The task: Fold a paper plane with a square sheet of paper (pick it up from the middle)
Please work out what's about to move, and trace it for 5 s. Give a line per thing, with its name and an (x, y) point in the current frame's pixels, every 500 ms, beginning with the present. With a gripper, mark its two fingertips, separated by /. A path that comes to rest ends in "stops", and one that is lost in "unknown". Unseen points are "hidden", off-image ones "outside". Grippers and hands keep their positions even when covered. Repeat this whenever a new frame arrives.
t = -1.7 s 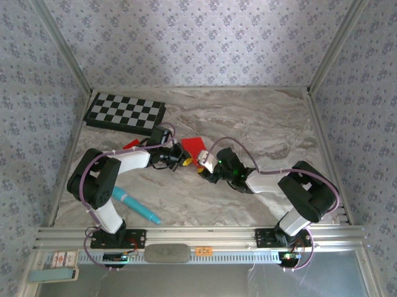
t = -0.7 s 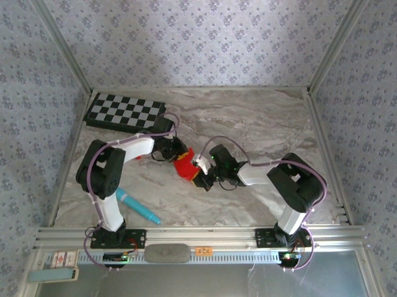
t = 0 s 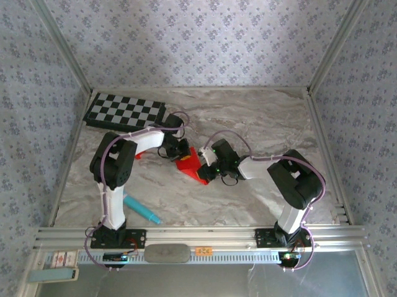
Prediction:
robot's left gripper: (188, 158)/(189, 157) (189, 158)/(190, 157) (190, 158)/(190, 157) (189, 156)/(191, 155) (184, 158)/(186, 156) (189, 166)/(190, 165) (188, 169)/(189, 168) stops
robot's right gripper: (198, 173)/(198, 173) (199, 172)/(200, 172) (200, 171)/(200, 171) (199, 171)/(199, 171) (198, 171)/(198, 170) (198, 170)/(198, 170) (197, 170)/(198, 170) (197, 170)/(199, 170) (199, 167)/(202, 166) (193, 176)/(194, 176) (194, 179)/(196, 179)

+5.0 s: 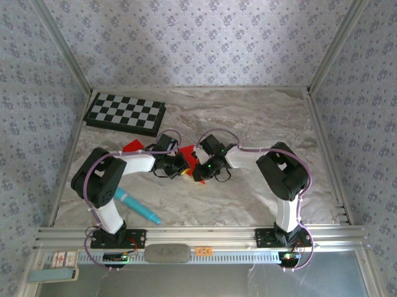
robot's left gripper: (188, 170)/(188, 170) (188, 170)/(188, 170) (188, 170)/(188, 170) (188, 168)/(190, 166) (192, 172)/(192, 172) (186, 169)/(186, 169) (167, 162)/(168, 161) (165, 159)/(169, 155) (174, 165)/(178, 161) (178, 167)/(182, 163) (181, 165)/(183, 162)
robot's right gripper: (194, 179)/(196, 179) (206, 185)/(206, 185) (198, 174)/(198, 173) (198, 177)/(198, 177) (198, 177)/(198, 177) (198, 176)/(198, 176) (197, 175)/(198, 175) (193, 158)/(197, 158) (194, 165)/(197, 165) stops

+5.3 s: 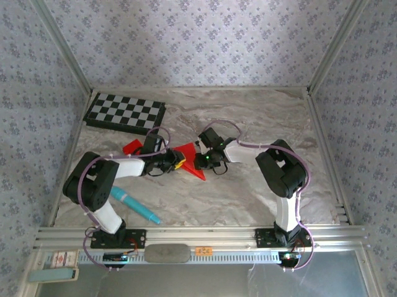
robot's left gripper: (183, 162)/(185, 159) (184, 161)/(184, 161) (182, 159)/(182, 159) (182, 159)/(182, 159) (181, 161)/(182, 160) (170, 158)/(174, 152) (178, 162)/(182, 158) (179, 165)/(182, 162) (180, 166)/(183, 163) (180, 162)/(185, 157) (182, 164)/(187, 158)
robot's right gripper: (197, 167)/(199, 167) (197, 165)/(202, 164) (197, 166)/(204, 161) (191, 172)/(197, 167) (192, 170)/(195, 167) (192, 169)/(193, 169) stops

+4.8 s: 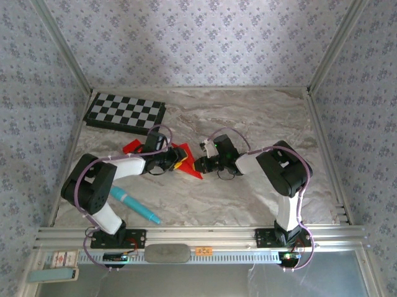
robot's left gripper: (182, 162)/(187, 157) (181, 166)/(187, 160) (181, 167)/(188, 160) (181, 167)/(188, 160) (182, 166)/(189, 159) (181, 157)/(186, 152) (188, 157)/(189, 155) stops

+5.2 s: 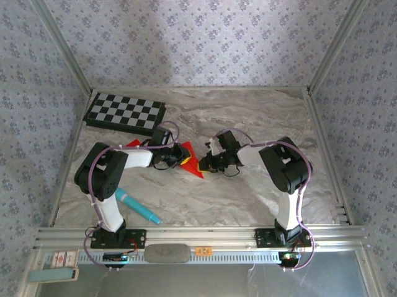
robot's right gripper: (198, 169)/(199, 170) (199, 170)/(200, 170) (200, 167)/(203, 168) (195, 166)/(197, 166) (198, 170)/(200, 170) (198, 171)/(201, 171) (199, 172)/(201, 172) (198, 170)/(200, 170) (195, 168)/(196, 168) (198, 171)/(199, 171) (210, 181)/(210, 181)

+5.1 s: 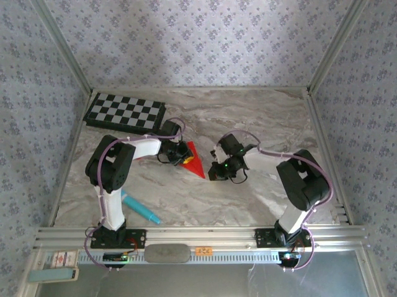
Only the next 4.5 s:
red folded paper: (190, 159) (190, 159) (191, 158) (191, 157) (191, 157) (193, 157) (194, 158) (195, 158) (194, 159) (190, 140)
robot's left gripper: (190, 160)/(192, 159) (191, 160)/(192, 159) (191, 158)/(194, 156) (190, 156)/(192, 154) (186, 150)/(189, 148) (176, 140)/(179, 138) (176, 130)/(180, 128) (166, 146)/(175, 139) (166, 153)/(175, 143) (180, 143)/(186, 135)
robot's right gripper: (210, 179)/(210, 179) (197, 169)/(198, 168) (199, 170)/(200, 170) (200, 171)/(200, 171) (202, 169)/(202, 169) (206, 170)/(206, 170) (204, 163)/(208, 163) (201, 157)/(207, 156) (197, 155)/(197, 155) (194, 132)/(194, 132)

